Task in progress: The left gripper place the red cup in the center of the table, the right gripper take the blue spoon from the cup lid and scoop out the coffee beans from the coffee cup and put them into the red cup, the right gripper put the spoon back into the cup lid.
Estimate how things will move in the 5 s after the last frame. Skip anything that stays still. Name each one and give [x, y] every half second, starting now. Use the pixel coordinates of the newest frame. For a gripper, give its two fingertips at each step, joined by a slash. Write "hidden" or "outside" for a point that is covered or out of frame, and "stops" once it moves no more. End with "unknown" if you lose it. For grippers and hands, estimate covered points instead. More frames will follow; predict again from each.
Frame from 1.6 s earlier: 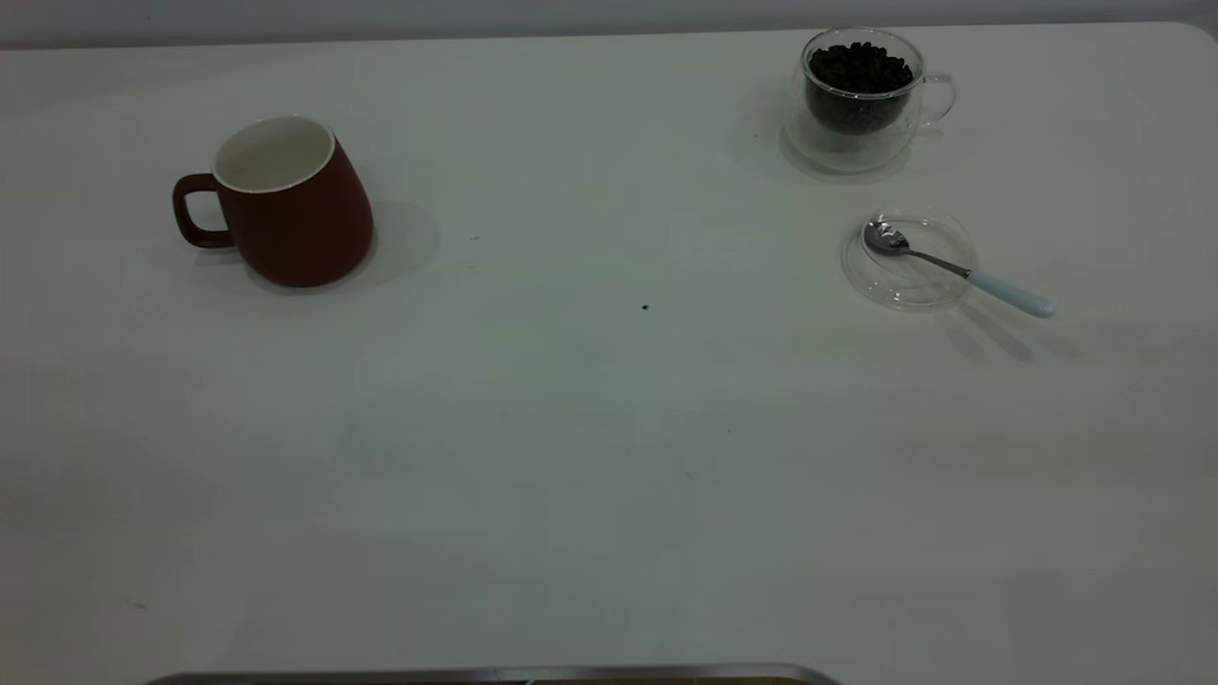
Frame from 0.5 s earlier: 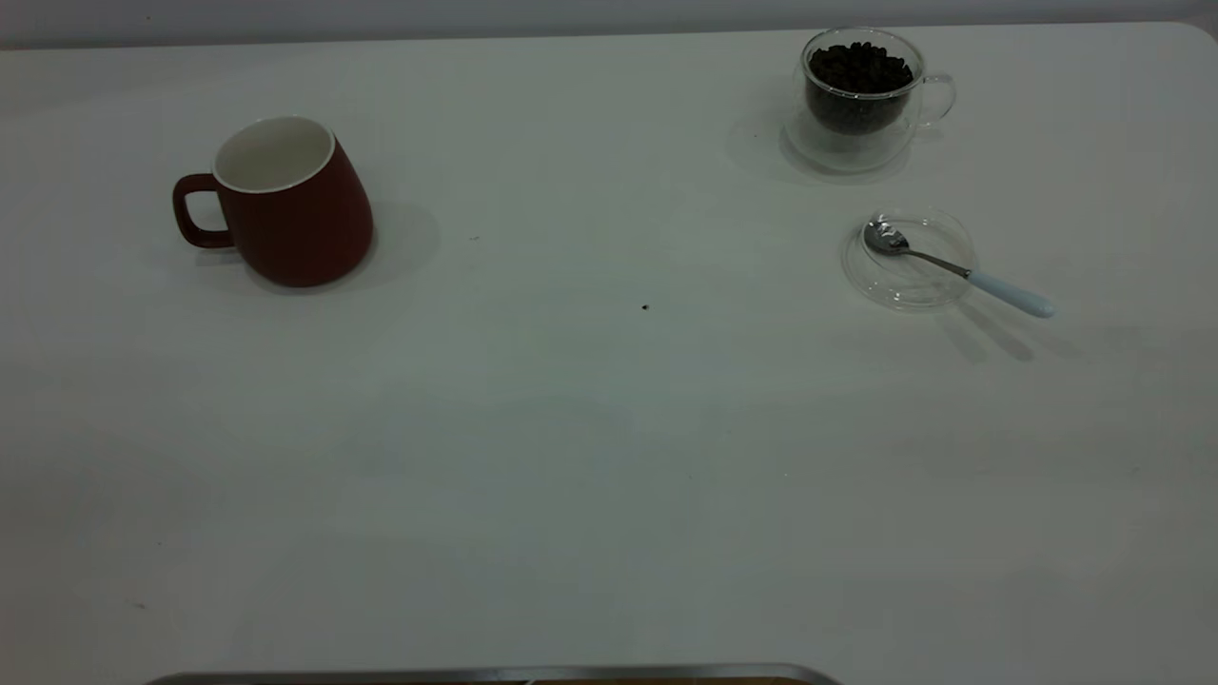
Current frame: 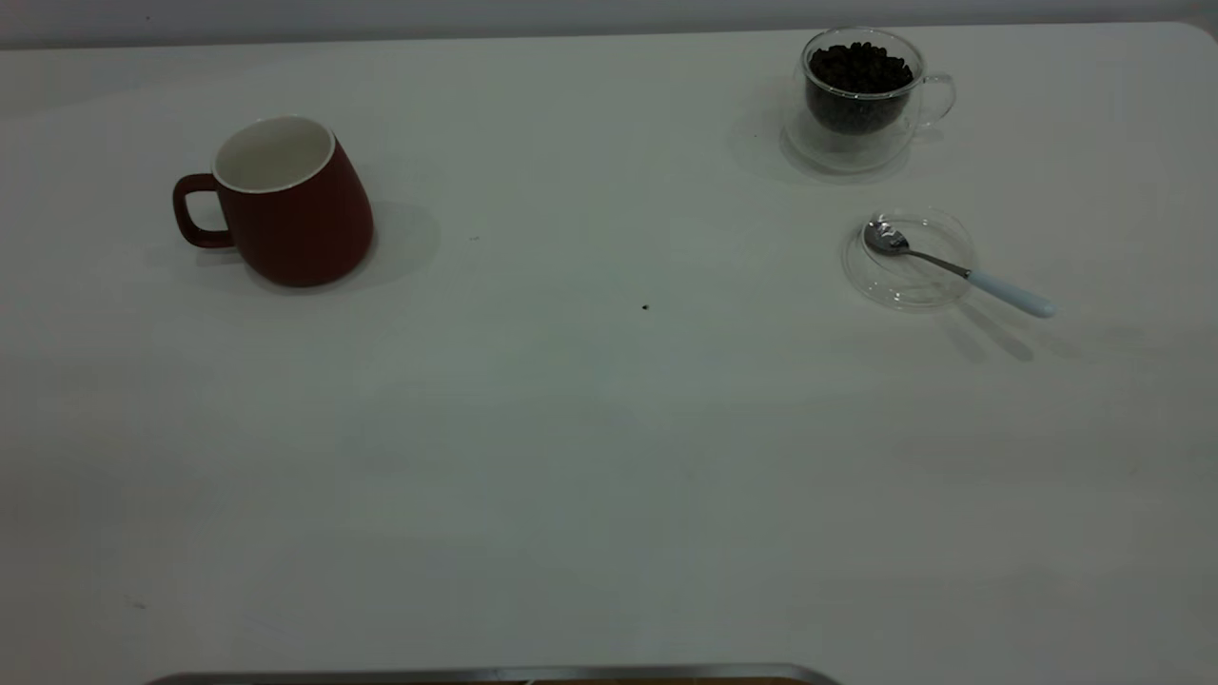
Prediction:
red cup: [285, 202] [285, 202] [285, 202] [285, 202] [285, 202] [286, 201] [294, 199] [315, 192] [335, 185] [380, 182] [433, 197]
robot's left gripper: outside outside outside [4, 31]/[86, 47] [69, 91]/[119, 124] [154, 135]/[165, 178] [223, 157]/[214, 201] [238, 187]/[230, 231] [273, 177]/[260, 225] [325, 159]/[310, 210] [380, 166]/[361, 217]

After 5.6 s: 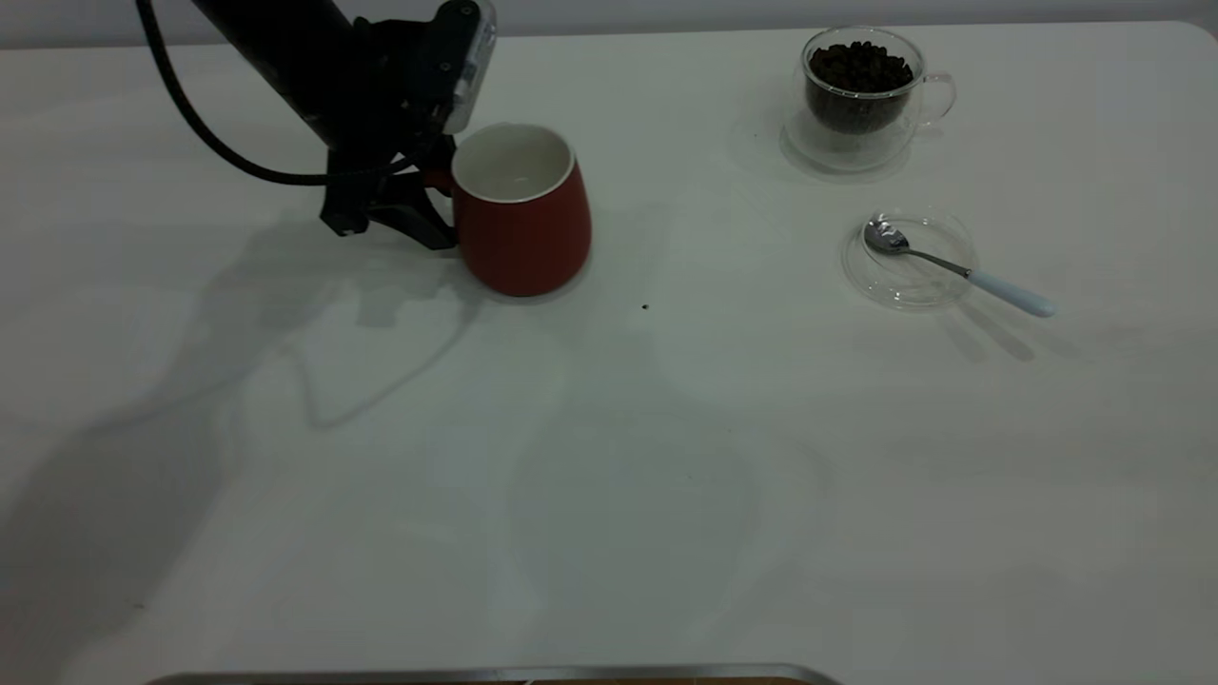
red cup: [512, 209] [549, 211] stops
robot's left gripper: [462, 192]/[446, 243] [496, 192]/[482, 244] [479, 168]/[464, 218] [450, 27]/[440, 78] outside outside outside outside outside outside outside

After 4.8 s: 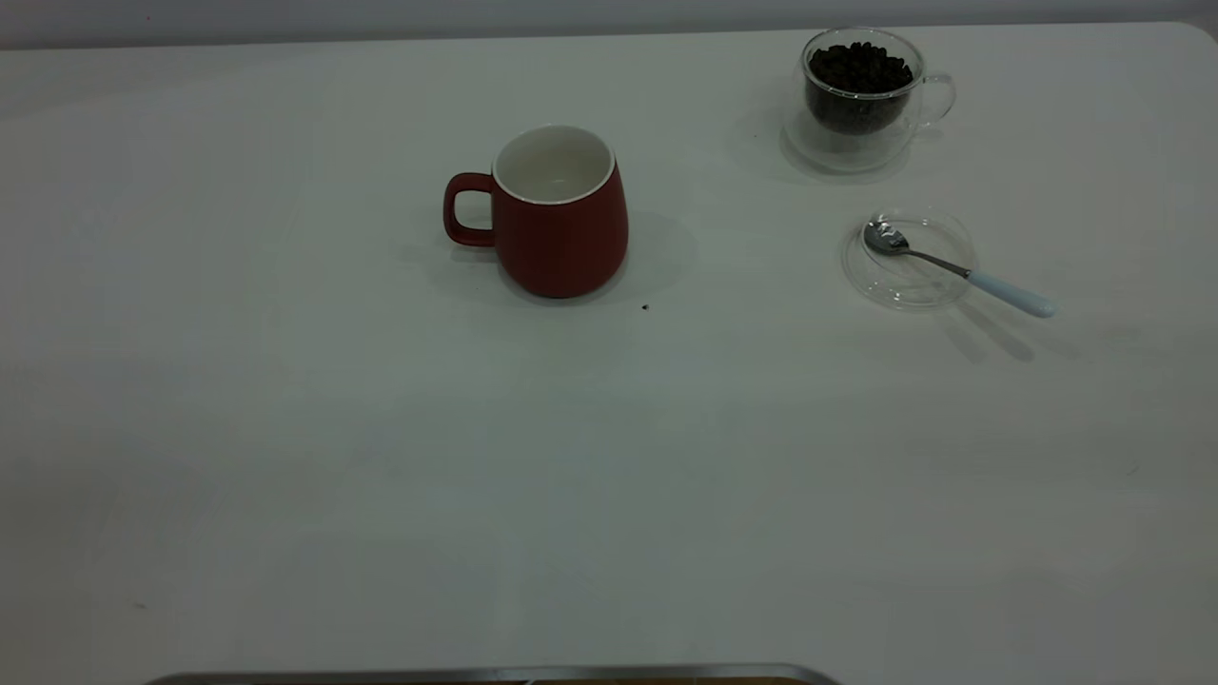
robot's right gripper: outside outside outside outside outside outside [1074, 170]/[1140, 193] [1083, 219]/[1134, 253] [1041, 260]/[1080, 299] [1014, 264]/[1043, 308] [994, 265]/[1017, 311]

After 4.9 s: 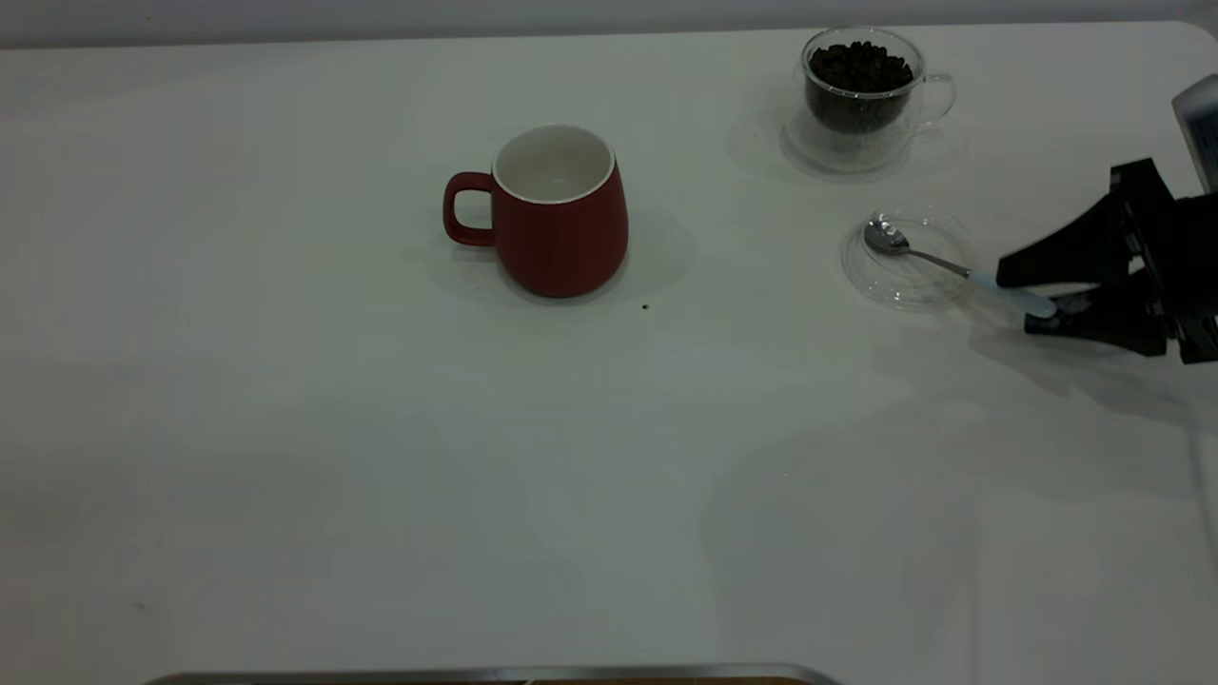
blue-handled spoon: [957, 268] [952, 272] [952, 272] [952, 272] [952, 272] [947, 273] [942, 276] [937, 278] [931, 279] [943, 278] [962, 267]
robot's right gripper: [997, 278]/[1023, 323] [984, 277]/[1007, 324] [965, 283]/[989, 327] [945, 301]/[968, 342] [947, 286]/[969, 326] [948, 292]/[967, 326] [953, 308]/[961, 323] [952, 313]/[958, 324] [950, 314]/[955, 325] [969, 308]/[975, 318] [984, 309]/[990, 318]

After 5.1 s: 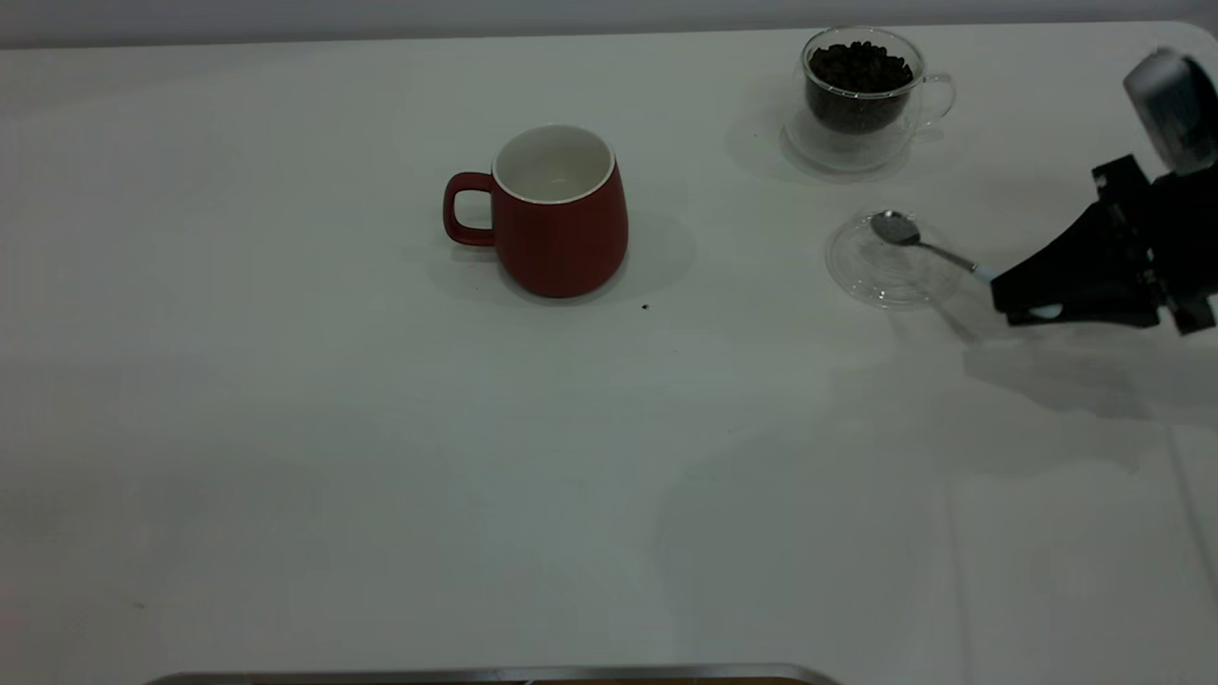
blue-handled spoon: [965, 264] [959, 188] [952, 112] [952, 70] [952, 65] [949, 67] [942, 78] [934, 94] [927, 105] [922, 111] [917, 117]
glass cup of coffee beans: [862, 101] [862, 101] [862, 101] [862, 101] [863, 100] [865, 99] [867, 103] [869, 110] [866, 117] [855, 126] [845, 134]
robot's right gripper: [991, 302]/[998, 310] [1034, 139]/[1042, 146] [980, 81]/[992, 83] [979, 80]/[992, 82] [994, 81]/[1007, 81] [980, 89]/[993, 87] [970, 95]/[983, 93] [957, 114]/[970, 112] [947, 133]/[959, 132] [925, 141]/[938, 141] [949, 136]/[961, 138]

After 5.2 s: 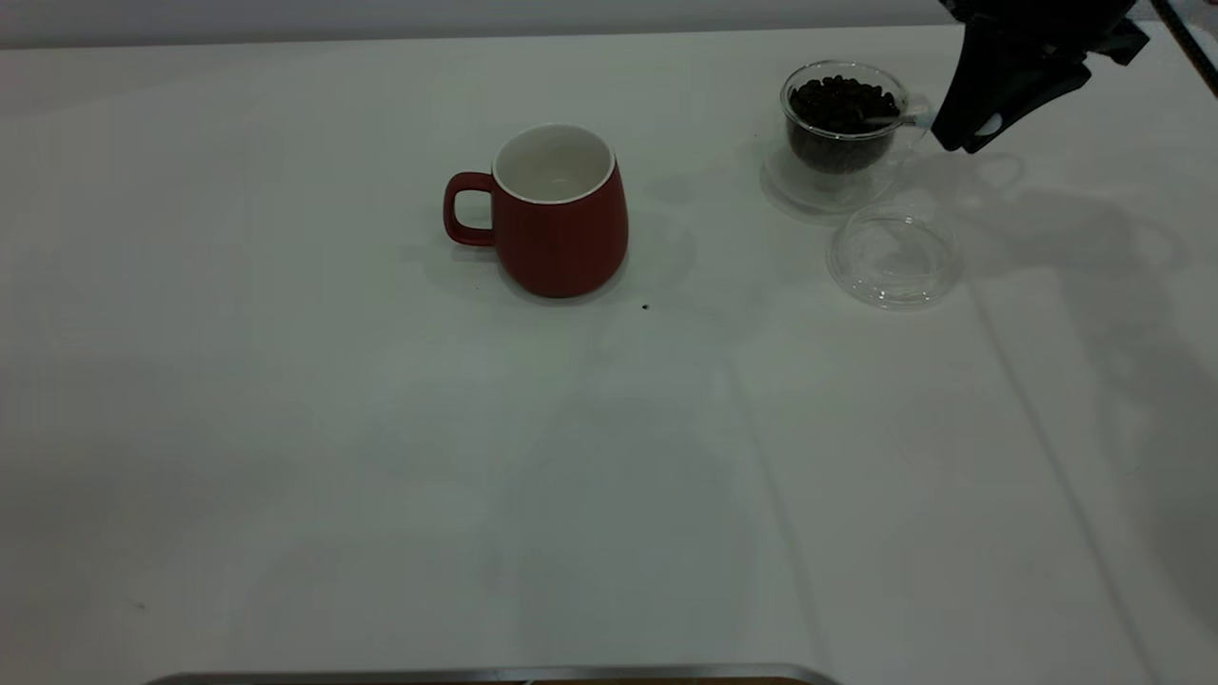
blue-handled spoon: [915, 120] [904, 134] [894, 135] [889, 143] [889, 142] [889, 139] [887, 138] [886, 136] [888, 128] [891, 118] [896, 108]
robot's right gripper: [943, 140]/[955, 142] [933, 159]/[944, 162] [924, 156]/[935, 159] [922, 164]/[933, 168] [910, 164]/[921, 169] [922, 151]/[932, 158] [910, 167]/[920, 175] [920, 157]/[929, 166] [913, 146]/[922, 155] [925, 141]/[933, 151] [929, 122]/[937, 132]

